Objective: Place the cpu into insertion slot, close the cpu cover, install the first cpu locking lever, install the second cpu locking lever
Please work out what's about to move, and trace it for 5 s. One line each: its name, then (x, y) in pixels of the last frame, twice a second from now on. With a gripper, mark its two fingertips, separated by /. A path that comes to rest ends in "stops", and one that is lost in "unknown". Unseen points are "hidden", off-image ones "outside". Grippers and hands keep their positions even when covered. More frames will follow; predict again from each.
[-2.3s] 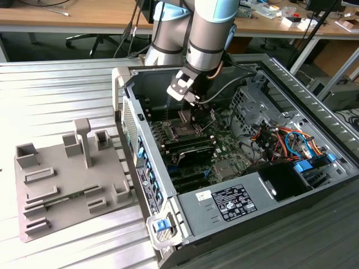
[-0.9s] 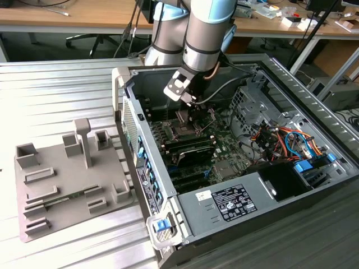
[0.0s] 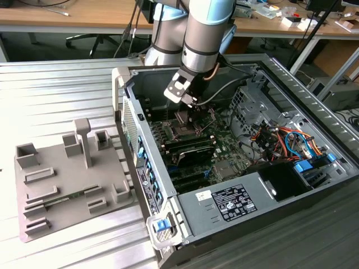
square silver cpu: (184, 118) (184, 119) (185, 120) (185, 121) (184, 122) (184, 123) (184, 124) (184, 125) stops
gripper: (189, 123)/(182, 112) (190, 125)/(183, 114) (191, 126)/(183, 115) (190, 127)/(183, 116) (190, 128)/(183, 117) (190, 129)/(183, 118) (189, 130)/(182, 119) (188, 130)/(182, 119) (188, 132)/(182, 121) stops

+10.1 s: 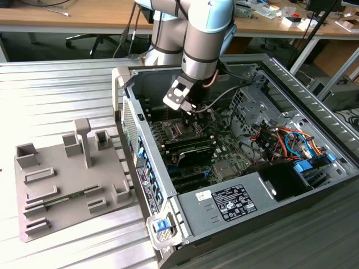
gripper: (187, 127)/(185, 123) (185, 126)/(185, 126) (186, 128)/(186, 128) (186, 129)/(186, 128) (186, 129)/(186, 129) (186, 129)/(186, 129) (186, 129)/(186, 129) (186, 130)/(186, 130) (188, 128)/(188, 128) (193, 123)/(193, 123) (195, 117)/(195, 117)

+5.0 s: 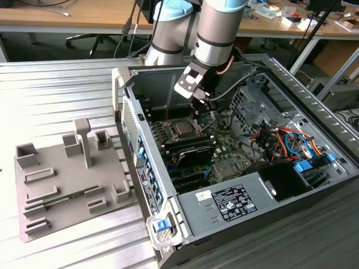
gripper: (195, 117)/(195, 117) (195, 117)/(195, 117) (195, 117)/(195, 117) (195, 117)/(195, 117) (197, 117)/(197, 117) (200, 115)/(200, 115) (205, 113)/(205, 113) (208, 112)/(208, 112) (214, 111)/(214, 111) (218, 110)/(218, 110) (221, 109)/(221, 109)

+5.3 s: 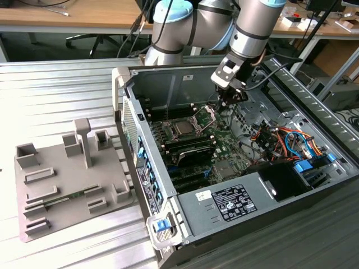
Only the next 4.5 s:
metal cpu cover frame: (204, 118) (204, 118) (204, 118) (203, 117) (203, 117) (201, 116) (199, 116) (190, 122) (184, 127) (184, 127)
gripper: (221, 109)/(220, 109) (219, 110)/(219, 110) (218, 110)/(218, 110) (216, 110)/(216, 110) (214, 111)/(214, 110) (211, 111)/(211, 111) (209, 111)/(208, 111) (205, 112)/(205, 112) (202, 112)/(202, 112) (195, 115)/(195, 115)

